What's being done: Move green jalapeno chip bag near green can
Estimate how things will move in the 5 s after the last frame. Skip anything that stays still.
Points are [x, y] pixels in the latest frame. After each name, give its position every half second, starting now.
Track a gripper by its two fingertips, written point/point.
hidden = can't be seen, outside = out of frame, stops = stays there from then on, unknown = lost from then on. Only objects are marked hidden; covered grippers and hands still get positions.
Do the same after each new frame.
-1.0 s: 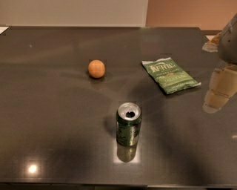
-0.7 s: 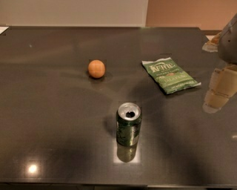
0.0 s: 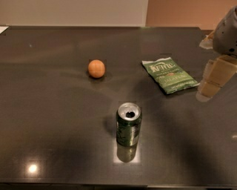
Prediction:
green jalapeno chip bag: [170, 75] [170, 75] [170, 75] [170, 75] [170, 75] [170, 75] [170, 76] [170, 75] [170, 74] [170, 78] [167, 84]
robot gripper: [202, 99]/[201, 45] [187, 82]/[193, 43] [180, 80]/[188, 48] [176, 83]/[185, 55] [174, 87]/[184, 60] [174, 90]/[183, 64] [174, 90]/[181, 68] [175, 89]/[180, 72] [176, 87]/[179, 76] [176, 87]/[177, 81] [173, 92]/[175, 86]

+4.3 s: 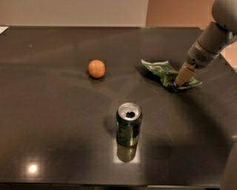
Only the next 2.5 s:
green jalapeno chip bag: [171, 76] [168, 82] [164, 87] [161, 93] [157, 98] [155, 101]
robot gripper: [177, 85]/[178, 80] [174, 90]/[176, 85] [172, 96]/[173, 90] [169, 101]/[171, 94] [167, 106]/[168, 99] [164, 110]/[166, 102]

